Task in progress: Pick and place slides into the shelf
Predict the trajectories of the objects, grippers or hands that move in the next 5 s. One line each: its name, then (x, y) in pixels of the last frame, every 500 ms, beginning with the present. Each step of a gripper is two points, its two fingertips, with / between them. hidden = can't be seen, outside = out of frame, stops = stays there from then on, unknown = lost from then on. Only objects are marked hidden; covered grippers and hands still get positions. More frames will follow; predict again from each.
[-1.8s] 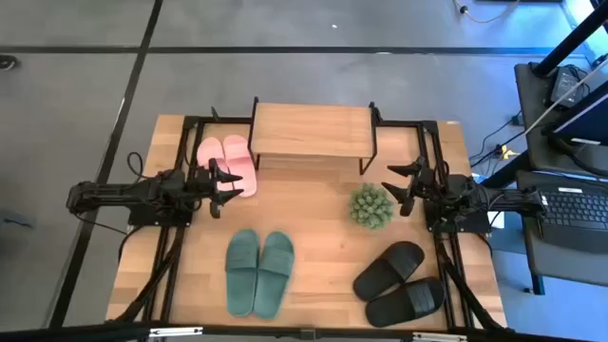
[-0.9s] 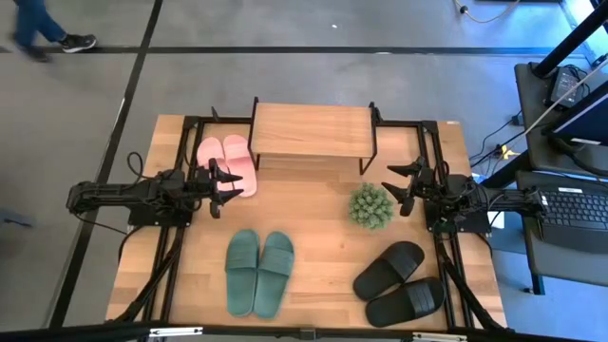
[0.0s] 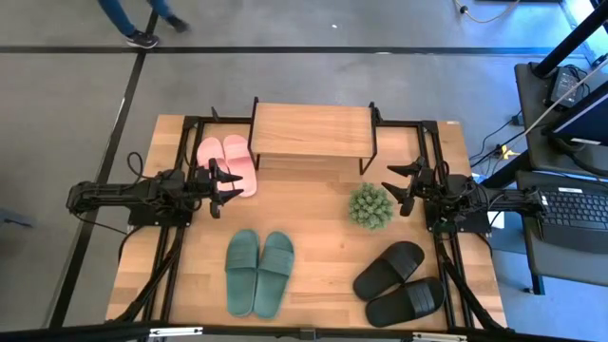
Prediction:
robot's right gripper: (382, 182)/(387, 167) (382, 182)/(387, 167) (382, 181)/(388, 166) (382, 181)/(388, 166) (383, 181)/(388, 167) (383, 181)/(388, 167) (383, 181)/(388, 167) (383, 181)/(388, 166) (379, 190)/(382, 172) (373, 201)/(378, 184) (390, 253)/(402, 240)

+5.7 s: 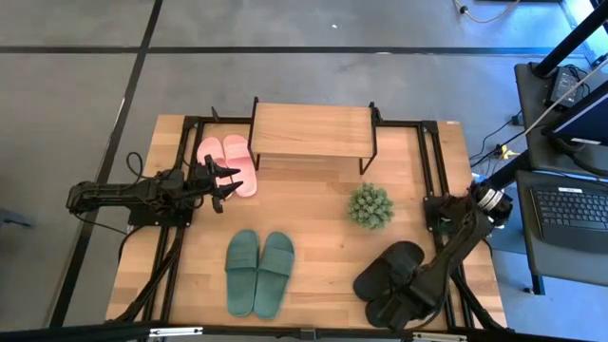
black slide sandal: (406, 302) (406, 302) (406, 303) (403, 305) (390, 310) (348, 251) (332, 167) (334, 145) (339, 139) (343, 133) (344, 132)
robot's right gripper: (405, 309)/(422, 301) (412, 297)/(429, 290) (417, 296)/(425, 292) (420, 295)/(421, 295) (406, 292)/(406, 291) (345, 230)/(345, 230) (333, 140)/(333, 140) (344, 107)/(344, 107) (341, 112)/(341, 112) (342, 116)/(342, 115) (340, 119)/(342, 113)

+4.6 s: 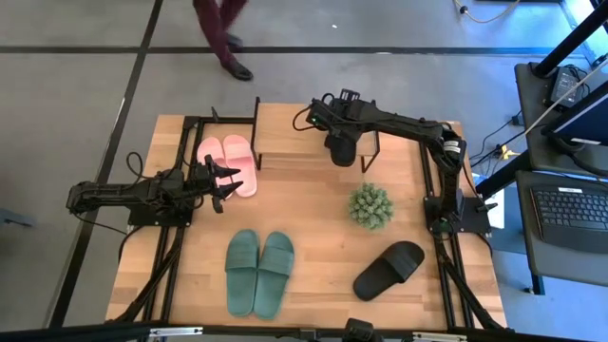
robot's right gripper: (341, 117)/(342, 114) (340, 119)/(342, 112) (340, 119)/(344, 108) (341, 124)/(345, 113) (343, 133)/(347, 121) (348, 165)/(354, 153) (364, 242)/(371, 232) (395, 269)/(403, 263) stops

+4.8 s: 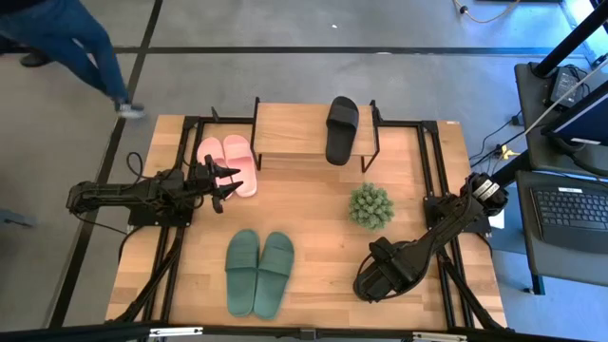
black slide sandal: (389, 270) (388, 269) (388, 268) (392, 266) (393, 266) (385, 276) (375, 289) (349, 273) (322, 229) (300, 160) (301, 139)
robot's right gripper: (392, 271)/(400, 265) (397, 269)/(404, 263) (397, 265)/(404, 259) (402, 260)/(408, 254) (410, 258)/(413, 254) (412, 258)/(412, 258) (387, 274)/(387, 274) (354, 252)/(354, 252) (329, 204)/(329, 204) (302, 136)/(302, 136) (317, 101)/(317, 101)

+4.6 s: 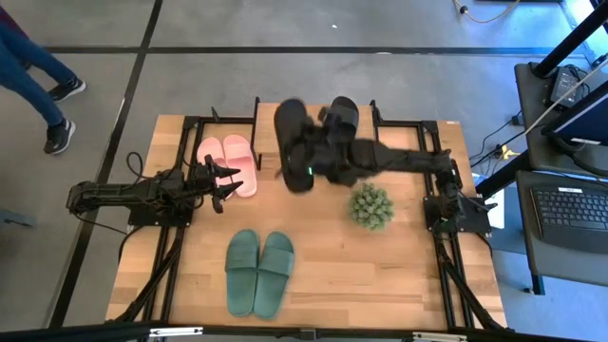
black slide sandal: (295, 145) (303, 137) (310, 130) (312, 128) (312, 129) stops
robot's right gripper: (305, 122)/(305, 122) (320, 101)/(320, 101) (321, 108)/(321, 108) (318, 110)/(318, 110) (318, 111)/(319, 109) (318, 111)/(319, 109) (319, 112)/(320, 109) (318, 113)/(320, 108) (317, 114)/(319, 110) (316, 117)/(319, 113) (318, 119)/(320, 115)

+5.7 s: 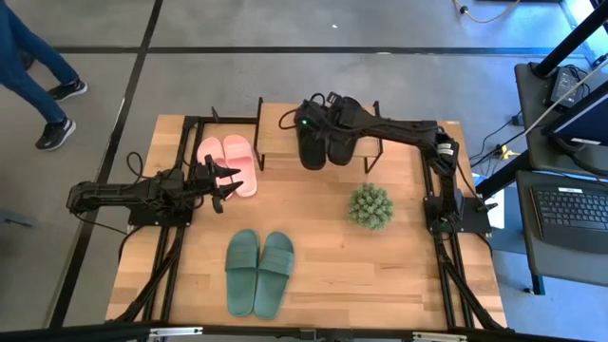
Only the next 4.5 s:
robot's right gripper: (317, 120)/(319, 116) (320, 123)/(323, 118) (321, 113)/(324, 109) (317, 114)/(320, 109) (316, 116)/(319, 112) (319, 118)/(322, 114) (318, 124)/(321, 119) (318, 127)/(320, 123) (316, 129)/(320, 121) (315, 133)/(323, 119)

